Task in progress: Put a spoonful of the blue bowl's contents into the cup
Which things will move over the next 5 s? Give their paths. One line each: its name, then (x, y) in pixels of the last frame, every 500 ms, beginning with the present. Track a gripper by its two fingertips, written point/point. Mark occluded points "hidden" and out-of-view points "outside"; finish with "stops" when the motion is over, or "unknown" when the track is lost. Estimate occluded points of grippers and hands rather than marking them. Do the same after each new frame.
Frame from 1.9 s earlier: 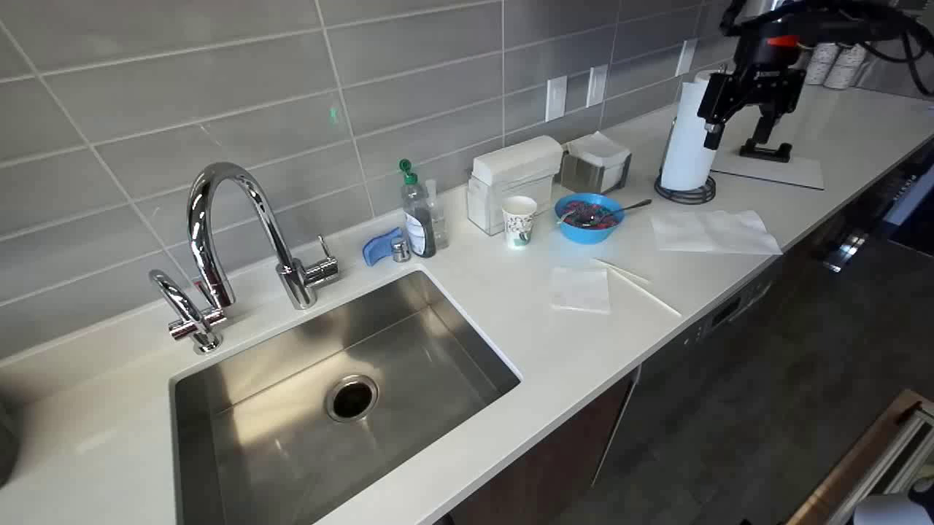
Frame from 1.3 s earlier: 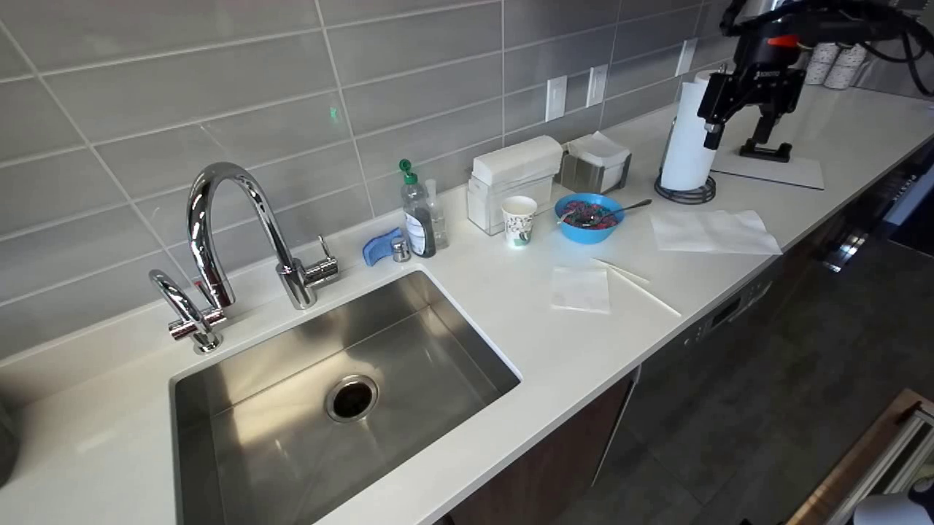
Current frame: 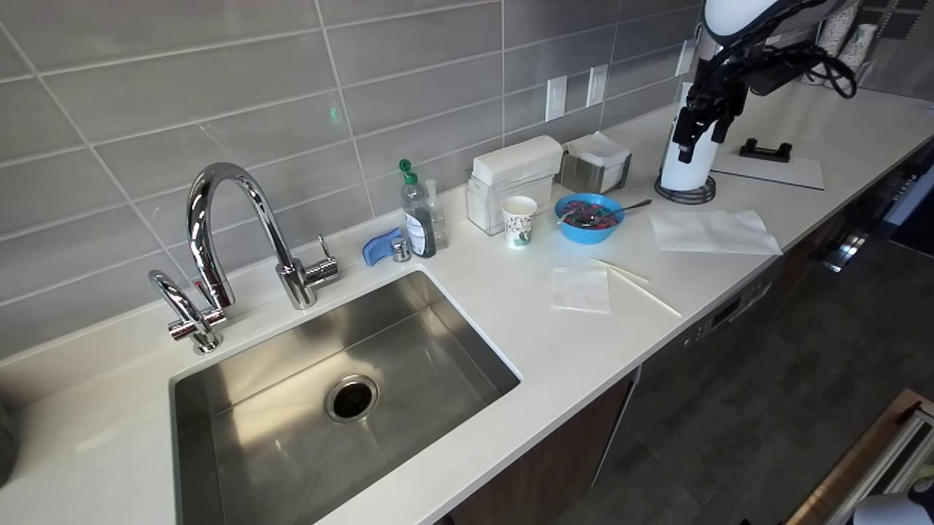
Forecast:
gripper: (716, 141)/(687, 161) (717, 136)/(688, 157) (680, 148)/(666, 173) (650, 170)/(645, 191) (648, 171)/(642, 192) (638, 181)/(638, 202) (622, 186)/(625, 207) (613, 195)/(615, 214) (616, 202)/(616, 218) stops

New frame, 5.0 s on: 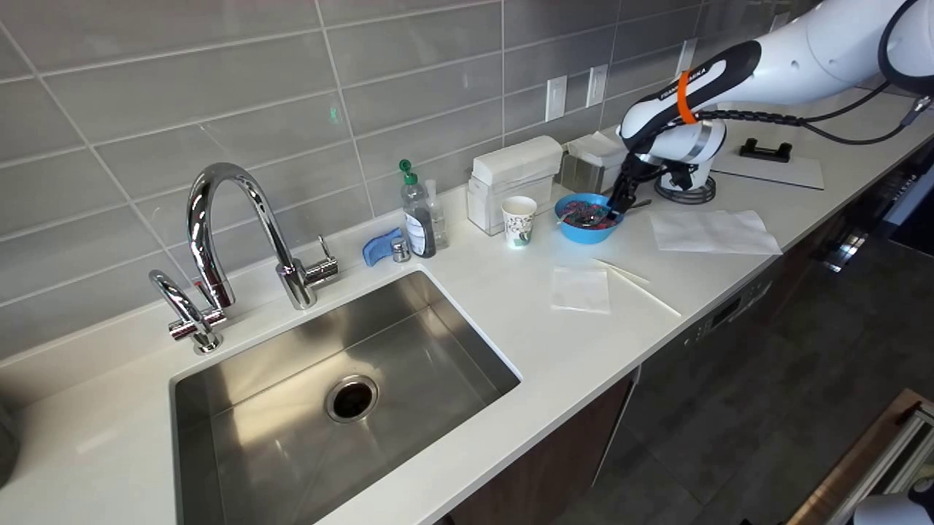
metal spoon: (611, 213) (611, 213) (614, 213) (618, 206) (623, 194) (626, 193) (628, 195) (626, 200) (624, 204) stops
gripper: (611, 207)/(611, 218) (610, 212)/(610, 222) (610, 216)/(610, 218) (615, 209)/(615, 211) (621, 195)/(621, 197) (624, 194)/(624, 196) (631, 191)/(631, 194) (631, 194)/(631, 196) (622, 197)/(622, 200) (618, 205)/(618, 208) (617, 211)/(617, 213)

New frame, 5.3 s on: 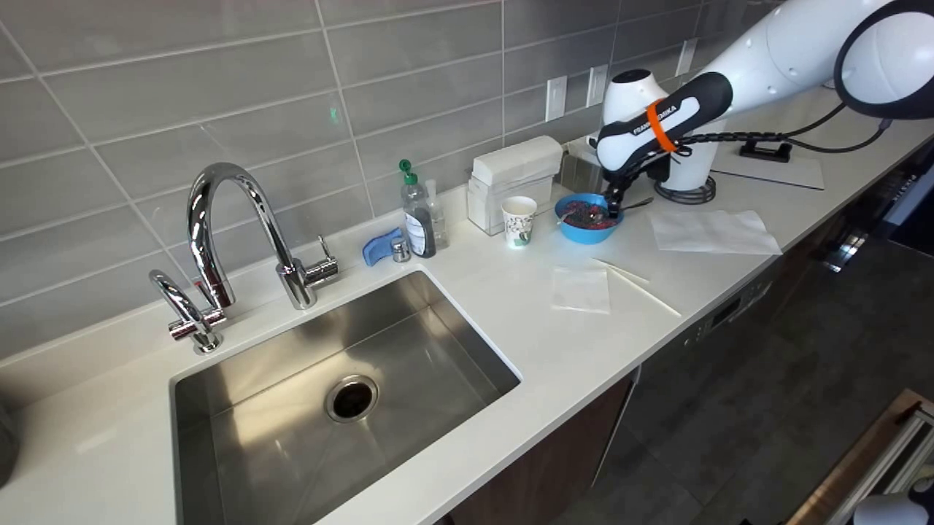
metal spoon: (617, 210) (613, 211) (610, 211) (611, 205) (612, 199) (612, 192) (602, 188) (592, 184) (581, 181) (564, 183) (557, 185)
gripper: (614, 214)/(614, 216) (610, 214)/(609, 216) (607, 215)/(607, 217) (609, 213)/(609, 215) (609, 205)/(609, 207) (610, 195)/(611, 197) (613, 188)/(613, 190) (600, 183)/(600, 185) (578, 185)/(578, 187) (560, 186)/(560, 189) (556, 187)/(555, 189)

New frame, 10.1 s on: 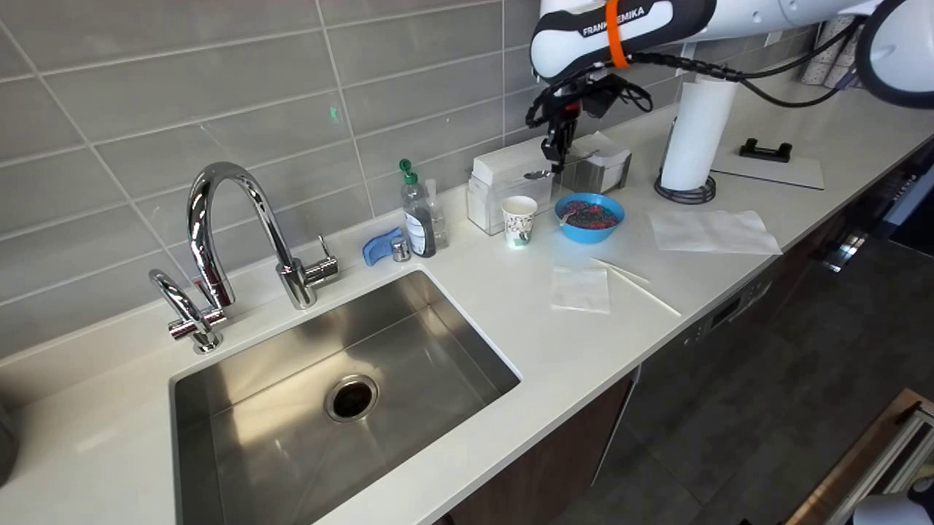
metal spoon: (558, 169) (585, 180) (598, 186) (609, 192) (620, 199) (623, 204) (617, 206) (612, 208) (609, 212) (607, 217) (606, 219)
gripper: (560, 170)/(559, 172) (587, 183)/(586, 185) (589, 185)/(588, 186) (613, 194)/(612, 196) (636, 198)/(635, 199) (634, 204)/(633, 206) (626, 207)/(625, 209) (616, 209)/(614, 211) (606, 206)/(604, 208) (607, 207)/(603, 211) (608, 193)/(592, 207)

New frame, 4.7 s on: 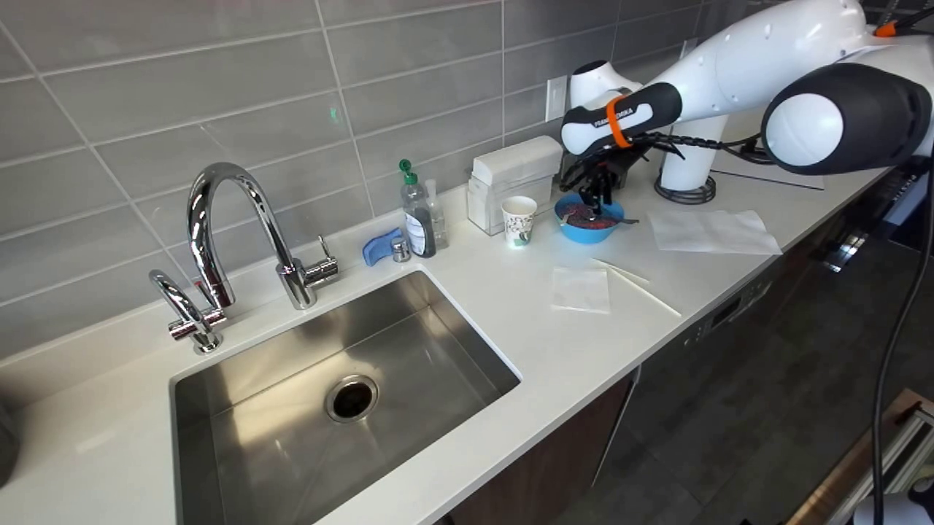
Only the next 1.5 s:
gripper: (608, 203)/(599, 212) (607, 182)/(586, 198) (627, 182)/(601, 191) (655, 192)/(626, 201)

